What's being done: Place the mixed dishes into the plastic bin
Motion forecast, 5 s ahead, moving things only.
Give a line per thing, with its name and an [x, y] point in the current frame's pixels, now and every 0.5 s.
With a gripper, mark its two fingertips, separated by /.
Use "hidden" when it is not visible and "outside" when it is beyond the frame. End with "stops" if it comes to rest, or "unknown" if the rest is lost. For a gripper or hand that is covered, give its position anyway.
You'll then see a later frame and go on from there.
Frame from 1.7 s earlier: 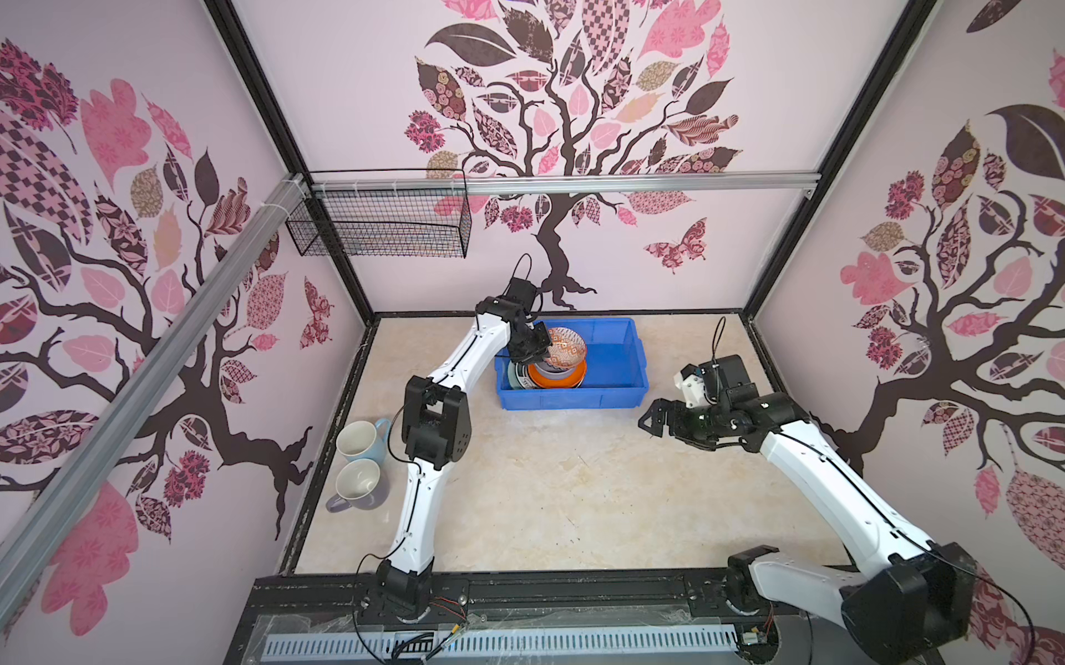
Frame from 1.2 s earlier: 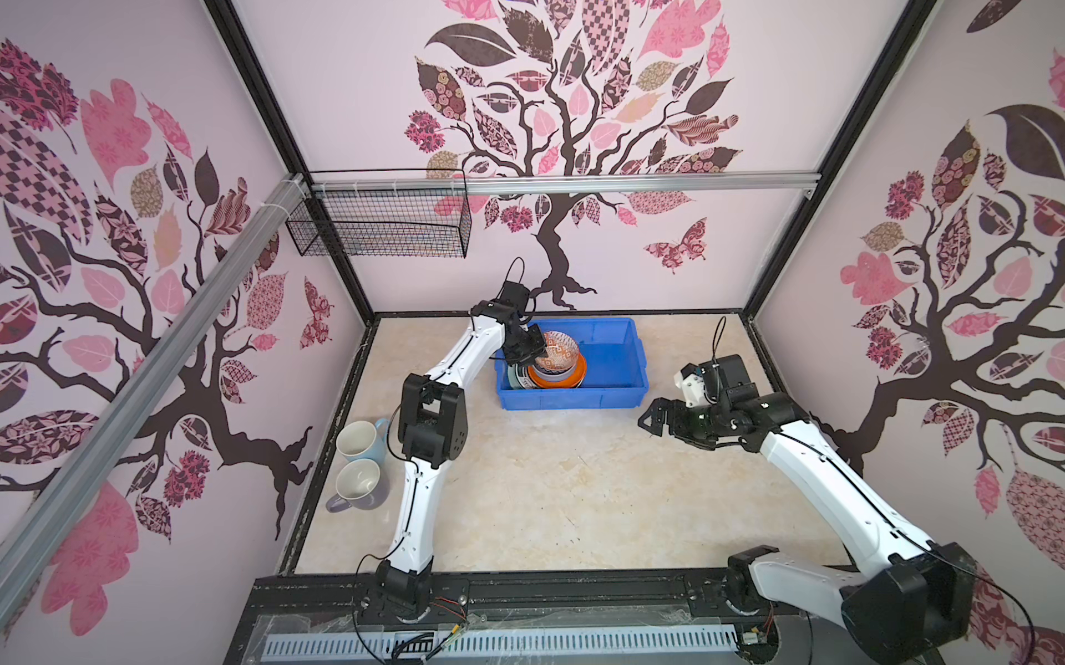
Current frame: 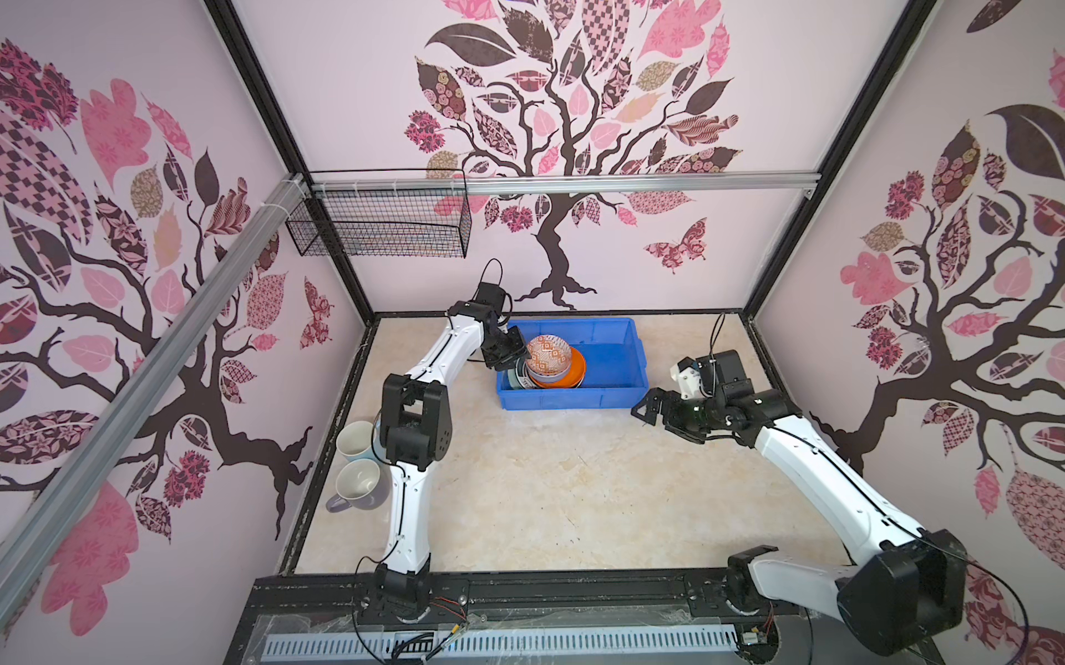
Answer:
red patterned bowl: [548, 357] [548, 357] [548, 357] [548, 357] [548, 357] [548, 357] [548, 357] [546, 358] [539, 365] [530, 388] [527, 404]
blue plastic bin: [571, 362] [571, 362] [571, 362] [571, 362] [571, 362] [571, 362] [571, 362] [569, 363] [562, 370] [555, 391] [553, 407]
orange plate: [557, 366] [557, 366] [557, 366] [557, 366] [557, 366] [557, 366] [557, 366] [555, 367] [549, 374] [540, 396] [539, 412]
grey-green plates: [539, 371] [539, 371] [539, 371] [539, 371] [539, 371] [539, 371] [539, 371] [538, 371] [532, 377] [523, 400] [517, 416]
left gripper: [513, 367]/[526, 351] [501, 387]/[503, 370] [490, 407]/[480, 389] [464, 448]/[454, 427] [468, 429]/[459, 406] [498, 375]/[493, 355] [504, 382]/[507, 367] [501, 386]/[507, 380] [493, 393]/[500, 386] [481, 419]/[489, 413] [474, 434]/[483, 427]
right gripper: [632, 411]/[649, 424] [642, 429]/[660, 444] [652, 447]/[670, 465] [659, 466]/[678, 485] [641, 423]/[656, 435] [632, 364]/[643, 375] [634, 366]/[644, 372] [630, 377]/[640, 382] [623, 385]/[633, 390] [616, 407]/[627, 412] [612, 427]/[624, 432]

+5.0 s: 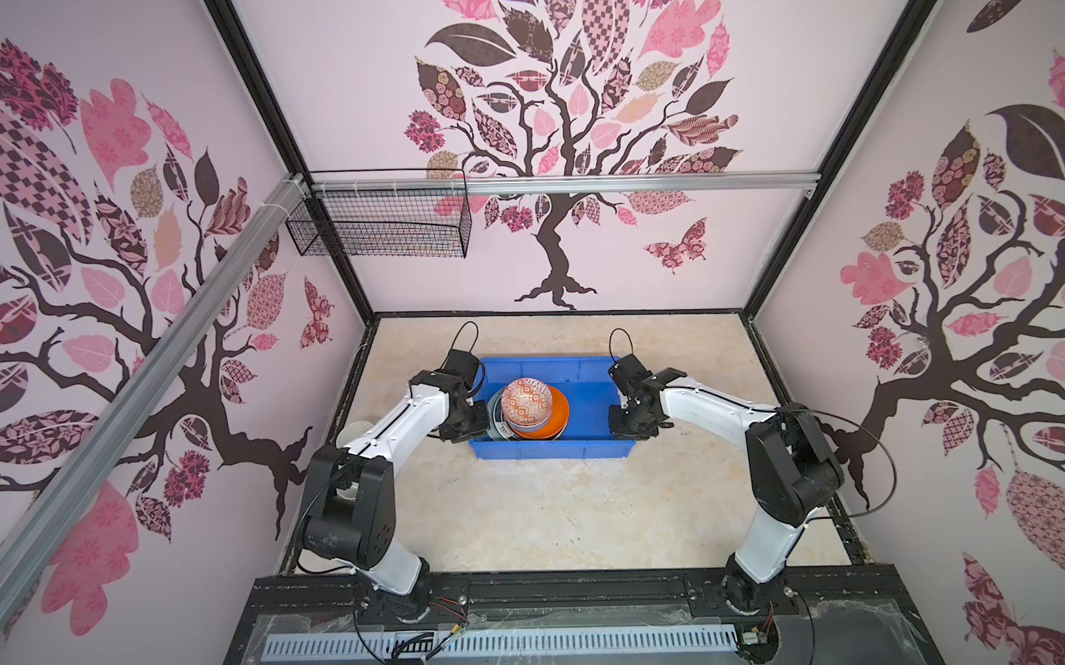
light blue mug: hidden hidden [363, 441] [363, 441] [363, 441] [362, 440] [360, 437] [380, 417] [421, 385] [505, 367] [574, 359]
left gripper: [474, 434]/[483, 427] [427, 435]/[439, 423] [380, 437]/[395, 419] [351, 441]/[369, 422] [345, 448]/[362, 431] [347, 448]/[361, 434] [349, 446]/[359, 434] [371, 430]/[379, 418] [411, 403]/[420, 391] [494, 384]/[501, 372] [564, 373]/[570, 363]
right gripper: [612, 427]/[624, 432] [606, 418]/[615, 428] [600, 409]/[606, 424] [597, 406]/[602, 422] [598, 406]/[603, 422] [599, 404]/[604, 420] [599, 401]/[604, 417] [609, 407]/[613, 424] [629, 418]/[631, 436] [641, 436]/[645, 455] [653, 448]/[658, 466]

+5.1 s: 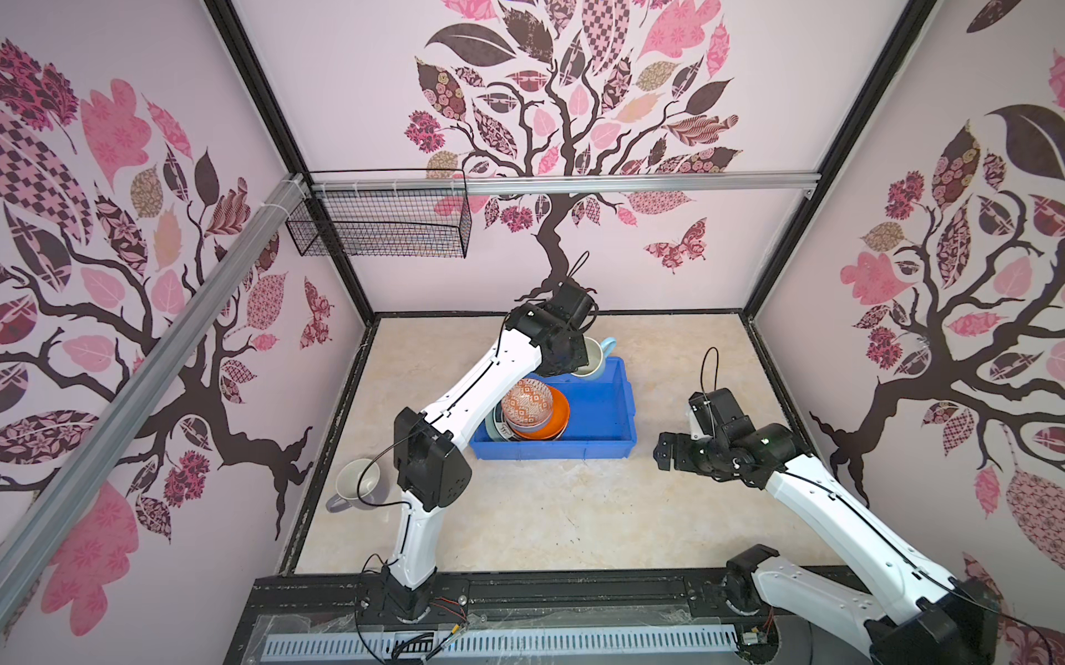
light blue mug: [587, 357] [594, 382] stops
left gripper: [577, 371]/[584, 361] [584, 391]/[591, 381] [581, 390]/[590, 380] [575, 382]/[595, 372] [551, 380]/[574, 368] [488, 384]/[503, 366] [447, 427]/[465, 401] [407, 471]/[428, 436] [373, 504]/[395, 463] [362, 479]/[383, 445] [365, 470]/[387, 440]
right gripper: [656, 451]/[661, 469] [659, 454]/[664, 474] [663, 454]/[666, 474] [666, 454]/[669, 474] [661, 449]/[665, 469] [649, 436]/[654, 456] [632, 433]/[638, 453] [615, 431]/[622, 450] [600, 428]/[609, 446] stops

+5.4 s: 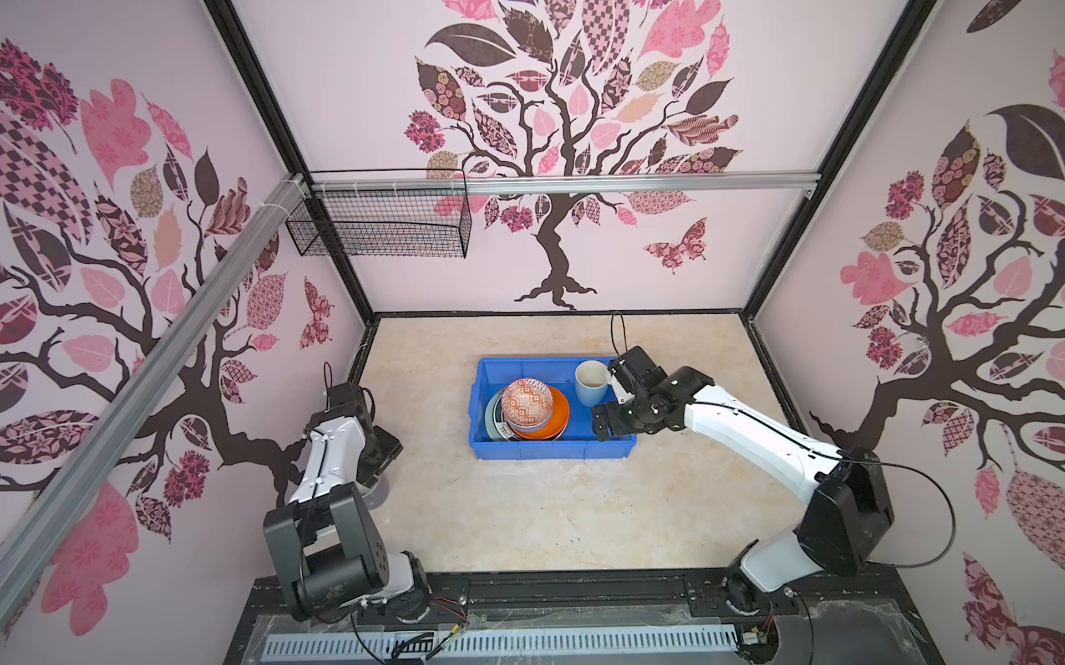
lavender mug: [363, 485] [374, 490] [391, 462] [440, 403] [529, 387] [555, 399] [580, 412] [601, 422] stops
left gripper: [376, 475]/[399, 447] [383, 475]/[399, 454] [403, 450]/[421, 432] [453, 397]/[470, 388] [541, 383]/[558, 379] [568, 397]/[583, 393] [594, 410]/[609, 407] [615, 421]/[629, 419] [612, 420]/[632, 418] [595, 401]/[627, 399] [538, 354]/[557, 343]
right gripper: [594, 422]/[601, 441] [601, 436]/[607, 456] [608, 438]/[614, 456] [628, 434]/[632, 455] [647, 443]/[652, 465] [660, 450]/[666, 472] [673, 456]/[679, 478] [684, 461]/[691, 484] [686, 461]/[692, 484] [682, 455]/[688, 478] [670, 428]/[672, 448]

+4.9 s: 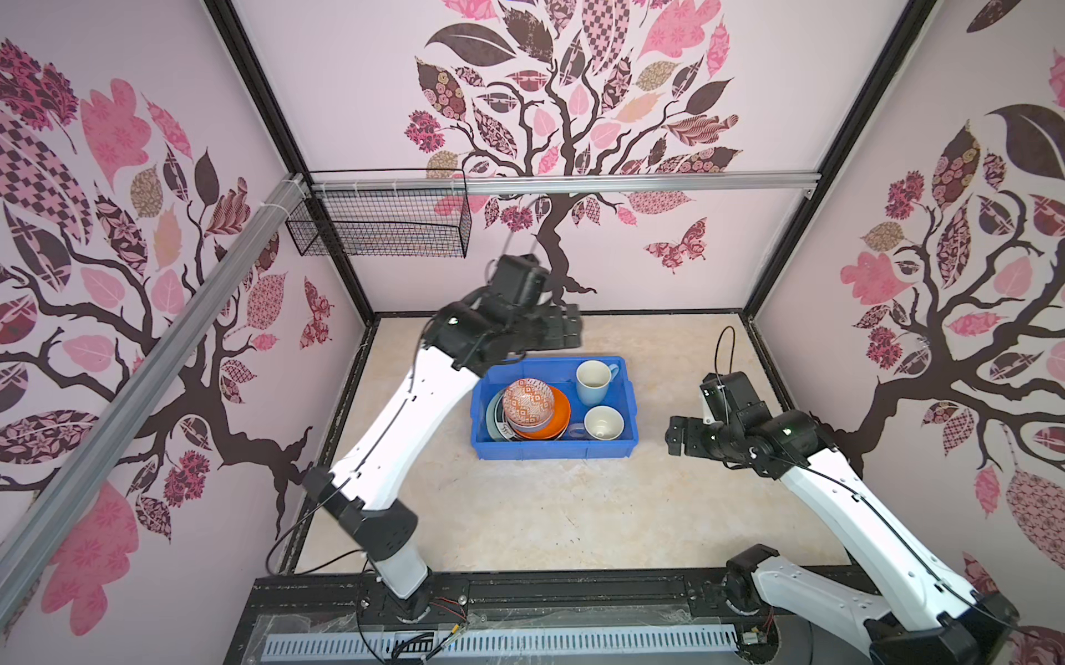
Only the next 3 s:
left gripper: [559, 344]/[579, 334] [452, 391]/[468, 379] [427, 421]/[438, 408] [436, 426]/[448, 411] stops
right gripper: [669, 434]/[672, 454] [673, 405]/[672, 424] [673, 407]/[672, 424] [687, 406]/[684, 424] [677, 399]/[674, 417] stops

